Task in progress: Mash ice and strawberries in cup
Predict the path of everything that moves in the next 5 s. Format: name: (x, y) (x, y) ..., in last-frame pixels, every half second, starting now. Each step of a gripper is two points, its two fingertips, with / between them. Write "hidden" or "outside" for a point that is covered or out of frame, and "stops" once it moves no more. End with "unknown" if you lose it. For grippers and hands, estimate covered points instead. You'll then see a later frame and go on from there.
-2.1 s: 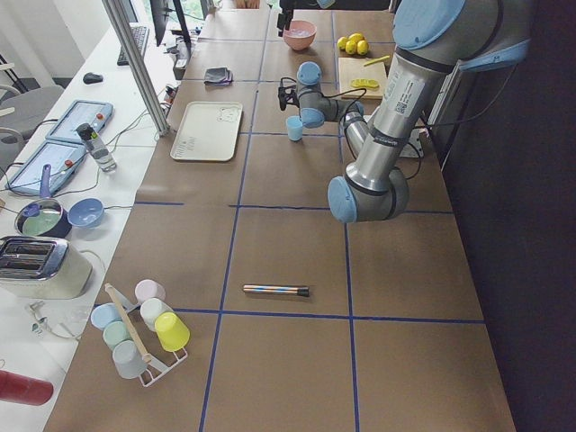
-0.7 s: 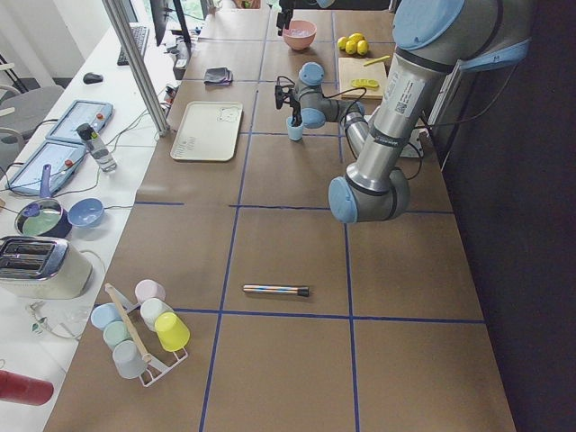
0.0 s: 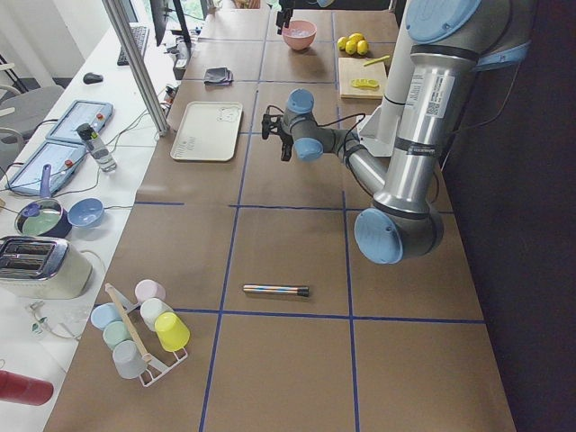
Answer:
steel muddler with black tip: (276, 290) (276, 290) (276, 290) (276, 290) (276, 290) (276, 290) (276, 288) (272, 244) (273, 183) (287, 117) (288, 106)
robot's left gripper: (283, 159)/(284, 143) (266, 228)/(271, 211) (255, 281)/(259, 262) (260, 295)/(263, 274) (260, 299)/(262, 278) (260, 300)/(262, 279) (261, 297)/(262, 284) (258, 266)/(259, 259) (257, 176)/(260, 169) (275, 109)/(280, 104) (283, 83)/(288, 80)

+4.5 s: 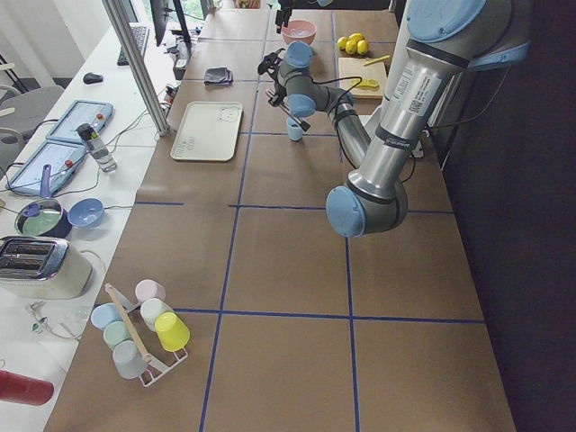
steel muddler with black tip: (288, 111) (288, 106) (287, 100) (287, 95) (289, 100) (290, 106) (288, 100) (284, 92) (277, 107) (267, 137) (262, 183)
robot's left gripper: (275, 105)/(280, 100) (283, 82)/(288, 79) (280, 79)/(284, 75) (279, 85)/(283, 81) (281, 91)/(286, 87) (283, 99)/(287, 96) (283, 95)/(288, 92) (279, 83)/(284, 80) (266, 80)/(271, 77) (257, 125)/(261, 123) (239, 182)/(243, 179)

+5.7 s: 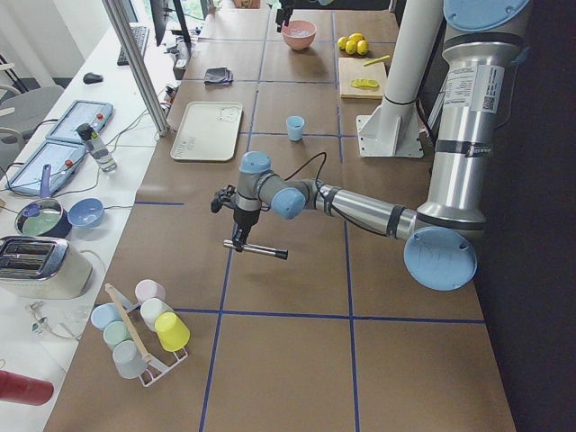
steel muddler with black tip: (256, 249) (265, 276) (266, 289) (266, 298) stops
robot's left gripper: (238, 250)/(241, 244) (249, 283)/(251, 276) (251, 302)/(253, 295) (251, 306)/(252, 298) (250, 303)/(253, 288) (242, 292)/(245, 270) (232, 280)/(238, 252) (226, 284)/(234, 254) (235, 291)/(242, 258) (240, 289)/(246, 257) (242, 291)/(247, 259)
robot's right gripper: (278, 33)/(285, 27) (278, 33)/(285, 27) (278, 33)/(285, 27) (278, 32)/(285, 26) (278, 31)/(285, 26) (278, 32)/(285, 26) (278, 29)/(284, 23) (279, 14)/(283, 5) (286, 1)/outside outside outside

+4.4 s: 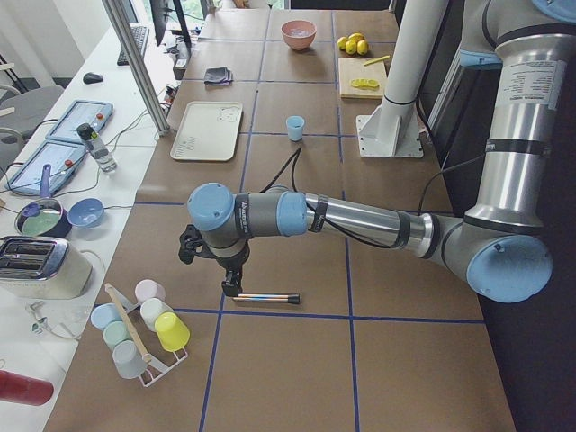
robot's left gripper: (238, 290)/(245, 257) (243, 288)/(247, 256) (243, 305)/(249, 274) (257, 304)/(260, 272) (258, 308)/(261, 276) stops

